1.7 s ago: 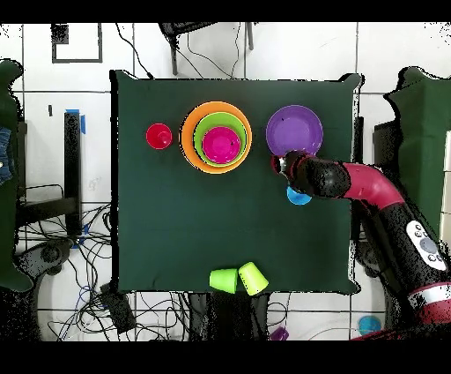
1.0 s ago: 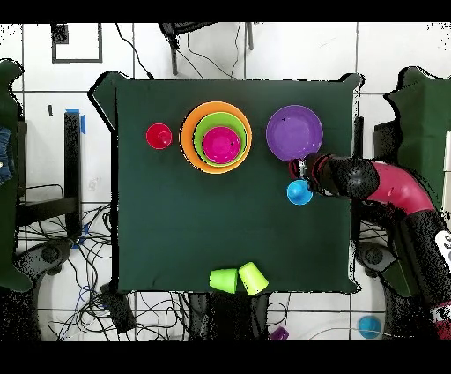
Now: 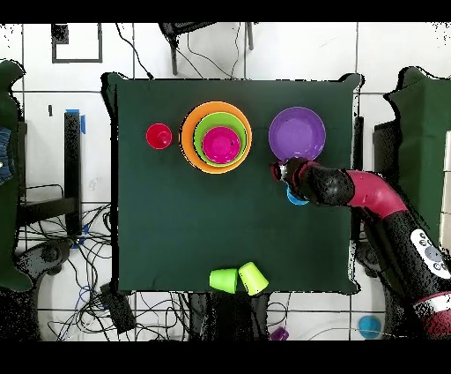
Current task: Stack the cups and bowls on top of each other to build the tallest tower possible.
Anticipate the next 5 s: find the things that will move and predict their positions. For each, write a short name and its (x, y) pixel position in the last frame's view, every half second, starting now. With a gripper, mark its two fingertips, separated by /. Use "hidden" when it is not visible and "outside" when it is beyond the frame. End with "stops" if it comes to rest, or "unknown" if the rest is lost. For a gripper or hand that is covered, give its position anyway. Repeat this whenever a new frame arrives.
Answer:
purple bowl: (297, 136) (297, 145) (296, 151) (294, 151) (292, 150) (281, 146) (281, 146) (288, 146) (316, 176) (333, 190) (329, 183)
blue cup: (300, 193) (300, 193) (300, 193) (300, 193) hidden hidden hidden hidden (293, 222) (294, 224) (297, 225)
gripper: (273, 162)/(285, 159) (266, 160)/(276, 157) (269, 158)/(269, 158) (267, 158)/(267, 158) (266, 158)/(266, 158) (253, 151)/(253, 151) (255, 156)/(255, 156) (264, 159)/(264, 159) (304, 178)/(304, 178) (332, 195)/(332, 195) (324, 183)/(324, 183)

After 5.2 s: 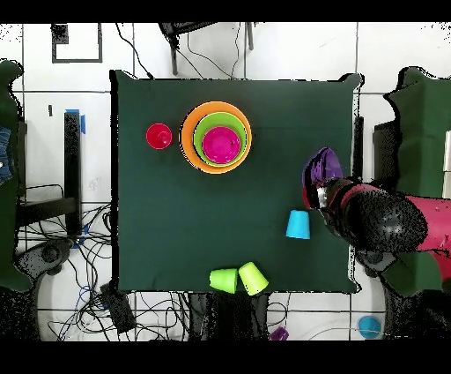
purple bowl: (325, 179) (310, 182) (267, 187) (218, 181) (197, 184) (215, 196) (223, 197) (225, 197) (221, 186) (212, 162) (191, 118)
blue cup: (298, 225) (302, 225) hidden hidden (336, 220) (329, 222) (326, 224) (326, 224) (326, 224) hidden hidden
gripper: (320, 182)/(320, 182) (310, 191)/(310, 191) (258, 194)/(258, 194) (195, 186)/(195, 186) (178, 190)/(178, 190) (191, 190)/(191, 190) (200, 188)/(200, 188) (202, 187)/(202, 187) (206, 180)/(206, 180) (199, 160)/(199, 160) (168, 118)/(168, 118)

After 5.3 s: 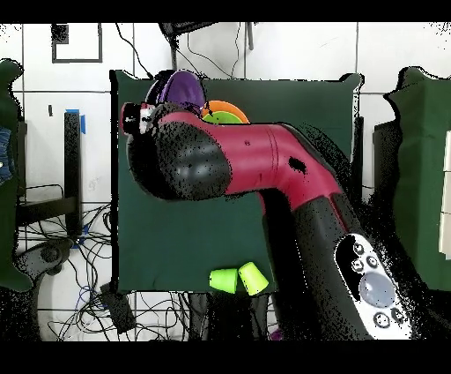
purple bowl: (180, 102) (198, 114) (220, 123) (233, 124) (237, 125) (232, 128) (218, 138) (215, 141) stops
gripper: (161, 104)/(161, 104) (181, 110)/(181, 110) (203, 123)/(203, 123) (235, 119)/(235, 119) (245, 117)/(261, 116) (252, 119)/(269, 118) (252, 118)/(269, 117) (248, 120)/(265, 120) (248, 119)/(265, 120) (255, 120)/(273, 123) (277, 143)/(293, 150)

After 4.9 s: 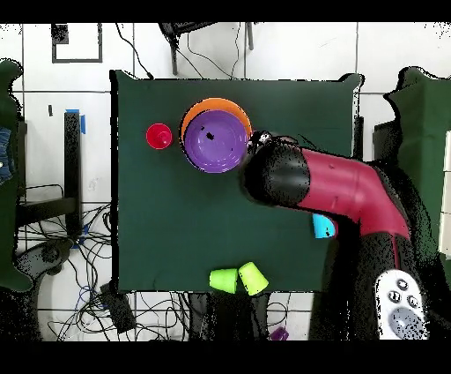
gripper: (272, 138)/(289, 144) (290, 161)/(304, 168) (284, 180)/(297, 185) (279, 192)/(291, 195) (264, 191)/(278, 192) (273, 198)/(287, 199) (282, 209)/(296, 210) (291, 213)/(306, 215) (296, 217)/(311, 220) (282, 218)/(297, 221) (237, 208)/(252, 211)

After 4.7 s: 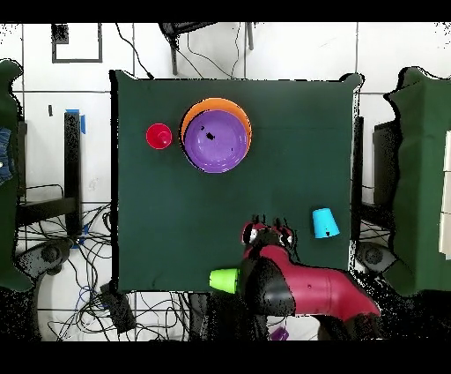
gripper: (258, 214)/(273, 217) (214, 199)/(228, 202) (173, 179)/(188, 183) (146, 144)/(161, 148) (135, 121)/(150, 123) (154, 123)/(169, 125) (169, 131)/(183, 133) (170, 138)/(184, 140) (170, 141)/(183, 143) (168, 143)/(177, 144) (173, 143)/(173, 143)

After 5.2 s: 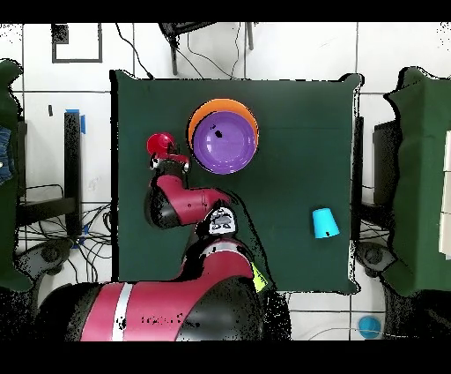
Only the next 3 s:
red cup: (161, 145) (166, 145) (161, 157) (157, 159) (182, 159) (226, 167) (255, 183)
gripper: (175, 143)/(175, 143) (182, 142)/(182, 142) (179, 161)/(179, 161) (175, 161)/(175, 161) (203, 161)/(203, 161) (256, 171)/(256, 171) (272, 186)/(272, 186)

